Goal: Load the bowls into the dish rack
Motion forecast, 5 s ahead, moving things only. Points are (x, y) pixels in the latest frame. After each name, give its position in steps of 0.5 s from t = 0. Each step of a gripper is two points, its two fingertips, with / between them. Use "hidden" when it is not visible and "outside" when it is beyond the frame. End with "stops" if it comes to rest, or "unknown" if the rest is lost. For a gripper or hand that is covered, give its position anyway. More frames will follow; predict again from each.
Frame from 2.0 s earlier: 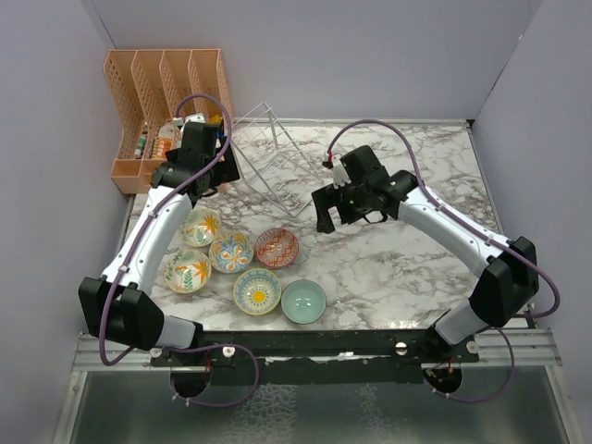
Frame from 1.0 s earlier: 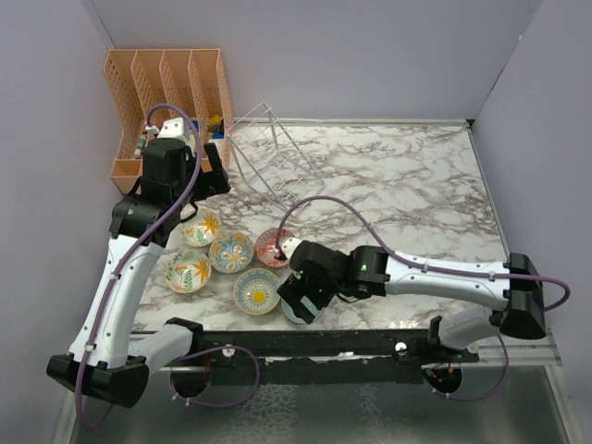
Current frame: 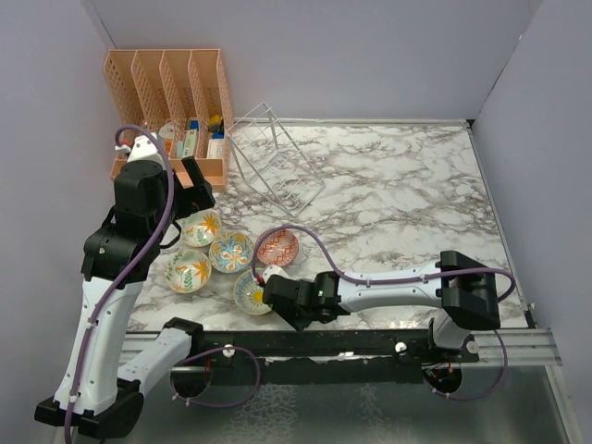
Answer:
pale green bowl: hidden (303, 299) hidden (322, 188) (310, 175) (305, 162) (297, 172) (296, 179) stops
robot's left gripper: (170, 196)/(209, 185) (168, 196)/(207, 186) (163, 197)/(202, 186) (156, 181)/(198, 170) (160, 176)/(201, 167) (165, 177)/(206, 170) (168, 178)/(210, 173) (171, 178)/(212, 175) stops
robot's right gripper: (293, 321)/(300, 313) (296, 312)/(298, 309) (304, 284)/(306, 283) (312, 188)/(314, 188) (309, 169)/(310, 169) (307, 156)/(307, 156) (297, 165)/(297, 166) (301, 171)/(301, 172) (300, 169)/(300, 170) (304, 175)/(303, 180) (302, 165)/(301, 175)

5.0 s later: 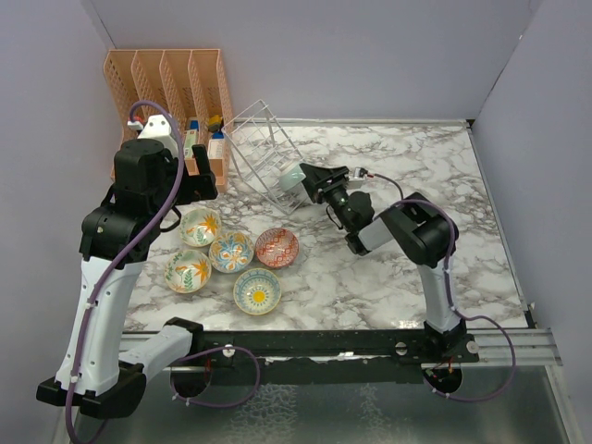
red patterned bowl with blue zigzag exterior: (277, 248) (277, 248) (277, 248) (277, 248) (277, 248) (277, 248) (281, 246) (284, 242) (290, 235) (280, 154) (273, 140)
robot's left gripper: (172, 180)/(213, 177) (171, 181)/(212, 177) (170, 181)/(211, 176) (159, 181)/(202, 176) (155, 182)/(199, 176) (152, 182)/(197, 177) (153, 182)/(197, 177) (152, 182)/(197, 177) (150, 181)/(195, 176) (151, 177)/(196, 172) (159, 173)/(203, 169)
robot's right gripper: (302, 165)/(301, 175) (304, 173)/(305, 187) (306, 183)/(316, 197) (273, 236)/(296, 232) (255, 260)/(276, 248) (257, 263)/(274, 252) (270, 259)/(286, 249) (278, 253)/(281, 251) (273, 241)/(275, 241) (273, 152)/(274, 153) (274, 133)/(274, 134)

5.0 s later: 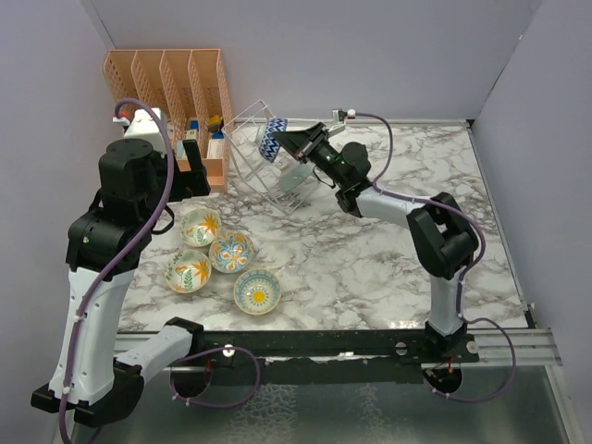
red patterned bowl with blue zigzag exterior: (273, 140) (283, 142) (286, 150) (285, 157) (285, 159) (288, 165) stops
robot's right gripper: (274, 133)/(274, 134) (285, 135)/(285, 136) (289, 143)/(289, 144) (288, 150)/(288, 151) (290, 152)/(289, 153) (291, 158)/(291, 161) (293, 157)/(293, 165) (300, 164)/(300, 174) (288, 175)/(295, 185) (237, 284)/(249, 273) (240, 323)/(249, 307)

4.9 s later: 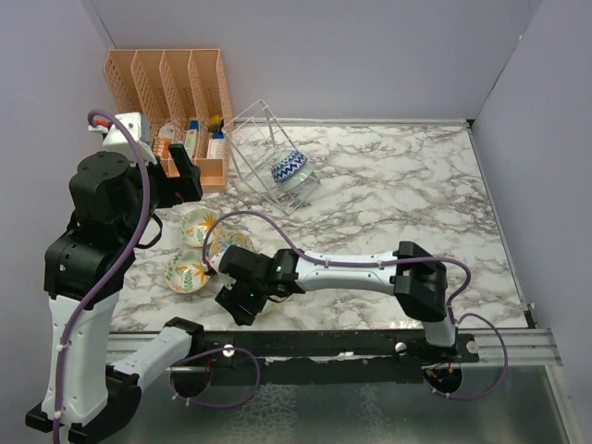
yellow bowl with sun pattern: (257, 291) hidden hidden (269, 243) (271, 162) (274, 134) (279, 136) (279, 151) stops
robot's right gripper: (239, 322)/(248, 306) (246, 317)/(253, 303) (259, 296)/(261, 294) (257, 255)/(258, 254) (270, 157)/(271, 158) (278, 126)/(278, 127) (285, 129)/(285, 130) (284, 143)/(284, 144) (285, 146)/(284, 150) (288, 141)/(287, 150) (288, 141)/(288, 154)

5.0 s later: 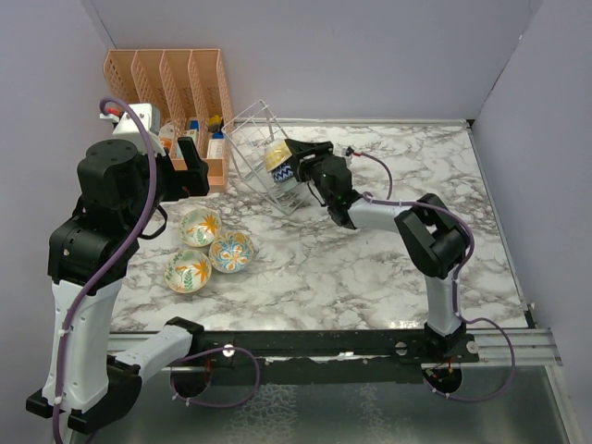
blue and orange floral bowl: (231, 252) (231, 252) (231, 252) (231, 252) (231, 252) (231, 252) (231, 252) hidden hidden hidden (252, 203)
robot's left gripper: (160, 166)/(205, 165) (160, 167)/(205, 165) (161, 167)/(206, 165) (161, 167)/(206, 165) (161, 167)/(206, 165) (156, 166)/(202, 164) (138, 165)/(186, 160) stops
robot's right gripper: (288, 141)/(288, 154) (286, 141)/(288, 158) (287, 142)/(289, 159) (292, 147)/(296, 165) (299, 154)/(308, 171) (256, 172)/(275, 175) (215, 269)/(229, 253) (225, 280)/(235, 260) (231, 286)/(236, 269) (241, 269)/(242, 267) (240, 218)/(242, 217)

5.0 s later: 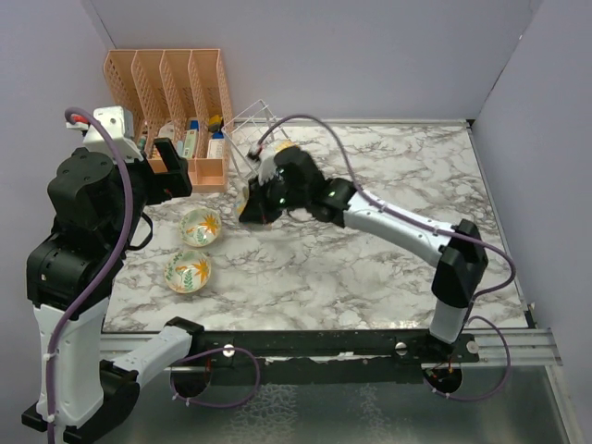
blue and orange floral bowl: (252, 203) (256, 138) (265, 131) (270, 131) (271, 135) (271, 142) stops
robot's left gripper: (136, 164)/(185, 160) (135, 163)/(184, 158) (136, 162)/(185, 158) (139, 162)/(188, 160) (140, 162)/(189, 160) (139, 163)/(188, 161) (137, 164)/(187, 161) (136, 163)/(186, 160) (137, 162)/(186, 159) (119, 151)/(171, 145) (118, 155)/(170, 149)
robot's right gripper: (240, 220)/(241, 219) (253, 132)/(253, 133) (265, 122)/(265, 123) (275, 117)/(275, 118) (275, 124)/(275, 126) (274, 131)/(274, 135) (275, 132)/(275, 142) (281, 135)/(283, 147) (280, 143)/(285, 155) (198, 198)/(215, 200) (206, 261)/(222, 257)

